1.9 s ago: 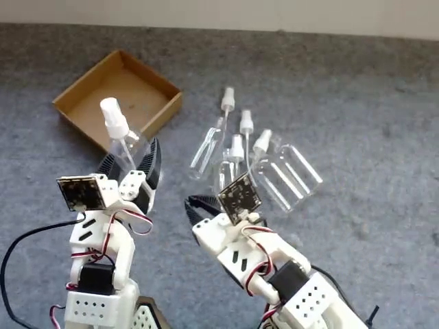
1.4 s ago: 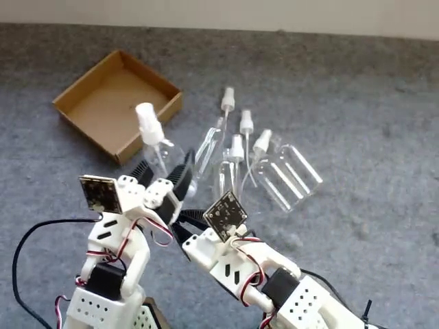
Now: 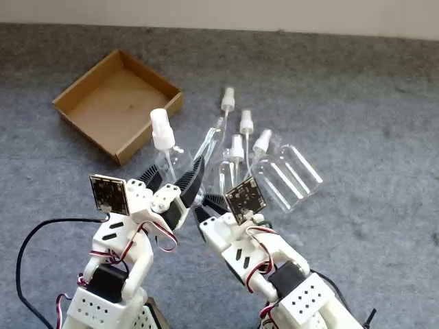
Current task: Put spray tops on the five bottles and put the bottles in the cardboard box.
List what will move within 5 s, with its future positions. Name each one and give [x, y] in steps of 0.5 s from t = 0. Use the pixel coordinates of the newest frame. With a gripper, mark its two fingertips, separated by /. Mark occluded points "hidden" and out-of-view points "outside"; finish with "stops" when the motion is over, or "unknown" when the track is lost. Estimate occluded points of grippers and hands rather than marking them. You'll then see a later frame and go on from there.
clear bottle with spray top: [174, 162] [175, 165] [185, 173] [187, 174] [182, 169] [175, 160] [181, 163] [182, 164] [148, 155] [118, 138] [117, 107]
left gripper: [163, 159]/[202, 156] [165, 161]/[204, 159] [174, 169]/[213, 170] [176, 169]/[213, 171] [169, 163]/[209, 164] [160, 153]/[204, 151] [164, 155]/[211, 153] [165, 157]/[212, 155] [133, 149]/[177, 142] [100, 131]/[143, 124] [99, 103]/[139, 100]
right gripper: [192, 198]/[196, 195] [173, 216]/[177, 213] [171, 226]/[176, 222] [183, 216]/[187, 212] [189, 206]/[193, 202] [176, 208]/[180, 204] [172, 210]/[176, 206] [178, 202]/[182, 198] [184, 193]/[188, 190] stops

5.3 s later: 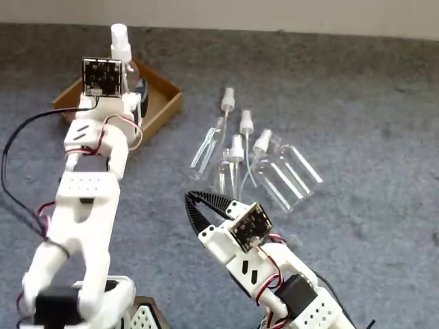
cardboard box: [117, 106] [117, 106] [117, 106] [117, 106] [117, 106] [117, 106] [117, 108] [116, 110] [114, 118] stops
clear bottle with spray top: [126, 75] [120, 56] [117, 52] [119, 53] [116, 55] [115, 57] [116, 59] [118, 63] [120, 67] stops
left gripper: [110, 80]/[143, 78] [106, 59]/[136, 56] [103, 51]/[132, 48] [105, 51]/[134, 48] [104, 58]/[136, 52] [103, 61]/[136, 55] [102, 64]/[141, 58] [102, 70]/[149, 64] [103, 82]/[152, 78] [103, 82]/[152, 78] [102, 75]/[152, 70]

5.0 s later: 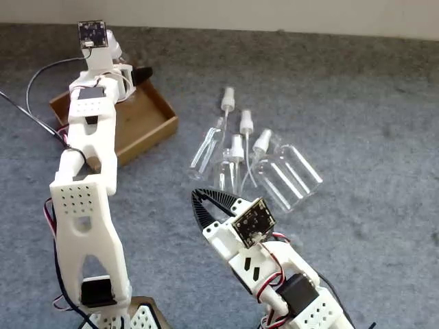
clear plastic bottle: [227, 186] [227, 186] [227, 186] [227, 186] [227, 186] [227, 186] [227, 186] [227, 186] [225, 185] [215, 178] [210, 166]
left gripper: [102, 75]/[152, 70] [100, 75]/[152, 69] [91, 73]/[148, 69] [88, 81]/[151, 77] [94, 101]/[165, 100] [133, 129]/[197, 135] [194, 161]/[241, 177] [209, 171]/[251, 186] [211, 175]/[247, 187] [210, 171]/[232, 180] [208, 148]/[236, 156]
right gripper: [192, 192]/[196, 189] [192, 192]/[196, 189] [192, 192]/[196, 189] [209, 186]/[213, 184] [252, 172]/[256, 170] [277, 171]/[282, 170] [291, 179]/[296, 179] [294, 181]/[299, 180] stops

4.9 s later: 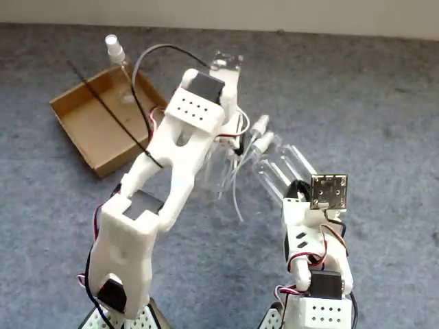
clear plastic bottle: [214, 166] [196, 165] [171, 163] [170, 167] [164, 170] [147, 170] [140, 168] [139, 168] [151, 173] [188, 193] [207, 200]
white spray top: [235, 161] [235, 161] [235, 161] [235, 161] [235, 161] [235, 161] [235, 160] [238, 159] [244, 135] [249, 89] [269, 71]
white spray top: [254, 136] [254, 136] [254, 136] [254, 136] [254, 136] [254, 136] hidden hidden [239, 129] stops
left gripper: [213, 147]/[239, 155] [189, 152]/[221, 161] [157, 156]/[195, 162] [155, 158]/[195, 164] [148, 162]/[189, 166] [129, 160]/[170, 161] [122, 157]/[164, 158] [121, 157]/[164, 158] [136, 161]/[179, 166] [175, 178]/[212, 194] [196, 182]/[232, 203]
right gripper: [294, 181]/[299, 180] [299, 183]/[303, 182] [309, 176]/[315, 175] [305, 168]/[311, 167] [256, 153]/[272, 148] [230, 151]/[251, 144] [224, 154]/[247, 147] [230, 157]/[245, 153] [237, 130]/[248, 128] [239, 81]/[257, 78] [254, 63]/[282, 61]

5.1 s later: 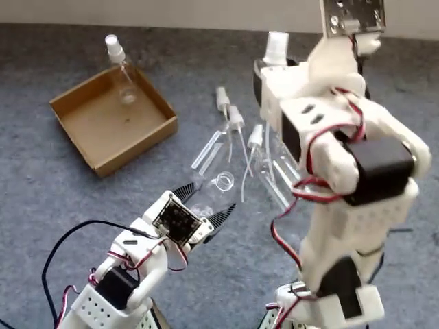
clear plastic bottle: [210, 201] [222, 211] [227, 215] [227, 215] [227, 215] [226, 214] [224, 210] [227, 214] [225, 210] [222, 207] [220, 204]
white spray top: [274, 69] [273, 96] [267, 111] [257, 119] [249, 125] [252, 124] [266, 122] [264, 125] [259, 131] [253, 138] [244, 149]
left gripper: [200, 182]/[235, 204] [214, 194]/[249, 218] [220, 198]/[254, 223] [220, 198]/[254, 223] [220, 198]/[254, 223] [218, 197]/[253, 222] [215, 196]/[252, 216] [219, 199]/[256, 220] [215, 195]/[251, 216] [211, 191]/[247, 211] [208, 189]/[244, 208]
right gripper: [257, 62]/[287, 59] [259, 86]/[287, 84] [253, 101]/[281, 97] [241, 108]/[270, 102] [233, 114]/[261, 106] [236, 114]/[266, 106] [252, 115]/[286, 109] [251, 118]/[284, 113] [245, 126]/[276, 121] [240, 134]/[268, 130] [233, 150]/[258, 142]

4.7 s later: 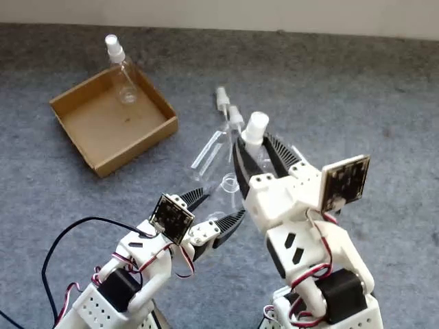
clear plastic bottle: [221, 205] [219, 204] [218, 202] [205, 192] [185, 176] [165, 159] [172, 162] [197, 178] [184, 175] [146, 159] [110, 143]
white spray top: [251, 141] [240, 154] [229, 168] [209, 164] [184, 148] [159, 132] [166, 137] [193, 156] [179, 156] [136, 145] [96, 128]
left gripper: [209, 190]/[246, 210] [207, 188]/[244, 206] [205, 186]/[242, 203] [190, 176]/[229, 189] [168, 162]/[210, 169] [146, 148]/[191, 148] [153, 149]/[198, 151] [179, 162]/[224, 171] [165, 159]/[210, 166] [122, 146]/[170, 144] [84, 130]/[132, 123]
right gripper: [237, 138]/[265, 133] [229, 158]/[253, 148] [221, 178]/[242, 164] [213, 189]/[229, 175] [205, 194]/[216, 185] [196, 199]/[202, 194] [193, 202]/[197, 198] [193, 203]/[197, 199] [195, 202]/[199, 198] [199, 199]/[203, 195] [202, 197]/[206, 193]

